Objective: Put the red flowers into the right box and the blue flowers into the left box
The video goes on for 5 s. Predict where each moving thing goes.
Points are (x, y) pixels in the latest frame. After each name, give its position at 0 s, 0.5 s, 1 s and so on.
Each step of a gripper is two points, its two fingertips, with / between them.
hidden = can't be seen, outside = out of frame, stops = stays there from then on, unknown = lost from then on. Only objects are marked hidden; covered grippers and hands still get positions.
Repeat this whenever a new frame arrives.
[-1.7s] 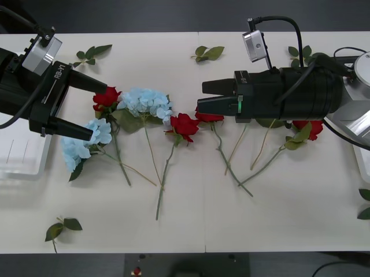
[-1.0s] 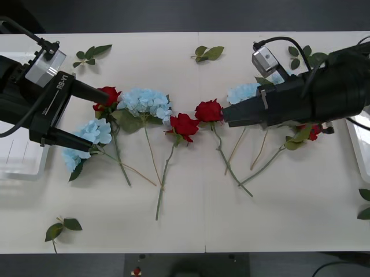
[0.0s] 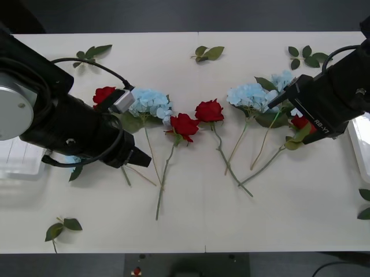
red rose: (292, 143) (292, 143) (292, 143) (292, 143) (292, 143) (292, 143) (292, 143) (292, 141) (307, 117) (357, 72) hidden
blue hydrangea: (283, 105) (283, 105) (283, 105) (283, 105) (283, 105) (283, 105) (283, 105) (283, 104) (283, 101) (288, 94) (288, 94)
robot's left gripper: (145, 161)/(120, 147) (157, 163)/(121, 163) (149, 152)/(115, 162) (152, 156)/(120, 170) (165, 160)/(137, 177) (155, 150)/(129, 168) (144, 145)/(118, 164) (141, 153)/(117, 175) (141, 153)/(117, 175) (140, 157)/(116, 177) (137, 158)/(117, 175)
robot's right gripper: (273, 107)/(303, 138) (268, 123)/(294, 151) (274, 125)/(299, 149) (272, 134)/(297, 155) (275, 137)/(300, 157) (269, 146)/(294, 164) (275, 152)/(281, 157) (278, 153)/(278, 153) (300, 133)/(301, 133) (368, 98)/(368, 98) outside

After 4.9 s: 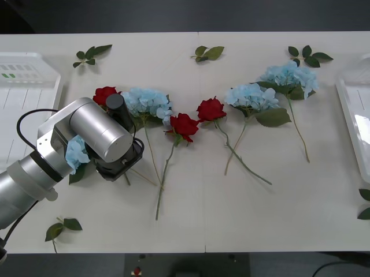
blue hydrangea: (95, 152) (94, 137) (93, 121) (92, 106) (68, 84) (44, 61) (7, 50) (1, 62) (1, 78) (8, 90) (14, 98)
blue hydrangea: (288, 94) (288, 94) (288, 94) (288, 94) (288, 94) (288, 94) (288, 94) (288, 94) (288, 94) (290, 93) (302, 80)
robot's left gripper: (139, 157)/(115, 177) (130, 167)/(126, 170) (127, 167)/(127, 167) (113, 142)/(112, 143) (95, 122)/(95, 122) (49, 100)/(49, 100) outside outside outside outside (25, 112)/outside
robot's right gripper: outside outside outside outside (340, 120)/outside (299, 111)/(326, 117) (275, 108)/(300, 116) (281, 106)/(305, 113) (277, 109)/(297, 114) (287, 112)/(287, 112) (298, 105)/(298, 105)

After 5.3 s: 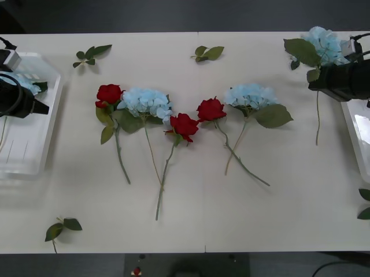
blue hydrangea: (317, 61) (298, 50) (263, 44) (228, 39) (195, 37) (182, 36) (182, 36) (182, 36) (182, 35) (134, 25) (53, 30)
robot's left gripper: (43, 110)/(9, 105) (85, 122)/(53, 118) (99, 121)/(72, 113) (113, 130)/(103, 116) (132, 137)/(130, 118) (152, 143)/(151, 124) (171, 137)/(169, 127) (170, 133)/(170, 132) (171, 132)/(171, 132) (129, 108)/(129, 108) (51, 104)/(51, 104)
robot's right gripper: (311, 87)/(311, 87) (289, 80)/(289, 80) (254, 66)/(254, 66) (203, 66)/(203, 66) (159, 64)/(159, 64) (157, 63)/(157, 63) (157, 63)/(157, 63) (157, 64)/(157, 64) (154, 61)/(161, 63) (152, 61)/(163, 63) (190, 110)/(201, 111)

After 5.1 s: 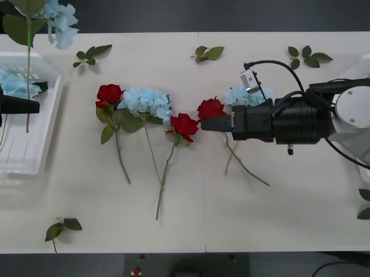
blue hydrangea: (36, 32) (25, 50) (15, 68) (5, 85) (8, 88) (8, 88) (8, 88) (8, 88) (8, 88) hidden hidden
blue hydrangea: (253, 112) (253, 112) (253, 112) (253, 112) (253, 112) (253, 112) (253, 112) (254, 112) (253, 100) (251, 77) (249, 54)
robot's left gripper: (38, 107)/(38, 107) outside outside outside outside (3, 131)/outside (67, 137)/(34, 139) (102, 133)/(68, 137) (121, 131)/(90, 138) (126, 130)/(95, 137) (126, 115)/(97, 114)
robot's right gripper: (201, 123)/(215, 124) (253, 119)/(279, 128) (258, 119)/(288, 130) (246, 110)/(272, 124) (240, 112)/(267, 123) (236, 118)/(263, 127) (247, 121)/(256, 124) (251, 123)/(251, 123) (254, 106)/(254, 106) (268, 78)/(269, 78) (252, 66)/(252, 66)

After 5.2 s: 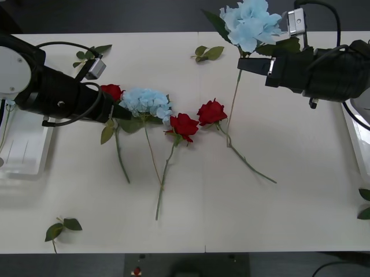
blue hydrangea: (249, 45) (195, 39) (173, 41) (159, 41) (160, 38) (158, 36) (141, 31) (76, 29) (16, 35) hidden (9, 89)
robot's left gripper: (128, 115)/(104, 114) (113, 127)/(104, 117) (122, 127)/(121, 113) (143, 130)/(140, 121) (145, 128)/(145, 128) (145, 128)/(145, 128) (125, 116)/(125, 116) (55, 105)/(55, 105) outside outside outside
robot's right gripper: (240, 62)/(240, 62) (183, 53)/(183, 53) (154, 58)/(154, 58) (148, 57)/(148, 57) (147, 52)/(147, 52) (143, 51)/(150, 52) (138, 50)/(154, 53) (139, 48)/(155, 52) (194, 77)/(205, 82) (226, 117)/(249, 112) (260, 129)/(287, 112)

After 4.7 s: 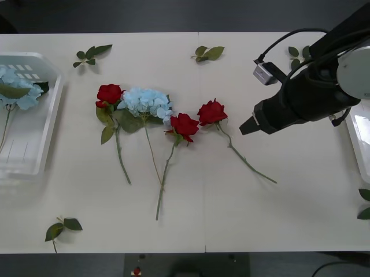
red rose: (225, 130) (225, 130) (225, 130) (225, 130) (225, 130) (225, 130) (225, 130) (224, 131) (221, 134) (217, 136) (259, 109)
red rose: (113, 118) (113, 118) (113, 118) (113, 118) (113, 118) (113, 118) (113, 118) (113, 118) (114, 117) (117, 117) (115, 105)
robot's left gripper: outside outside outside outside (63, 140)/(26, 137) (113, 132)/(79, 133) (130, 127)/(99, 127) (130, 129)/(103, 131) (128, 133)/(103, 135) (125, 133)/(119, 134) (118, 126)/(118, 126)
robot's right gripper: (241, 129)/(267, 119) (259, 135)/(282, 113) (232, 138)/(254, 119) (221, 145)/(242, 125) (213, 149)/(233, 132) (211, 150)/(231, 134) (214, 147)/(231, 134) (211, 146)/(226, 134) (213, 142)/(219, 138) (216, 140)/(216, 140) (251, 117)/(251, 117)

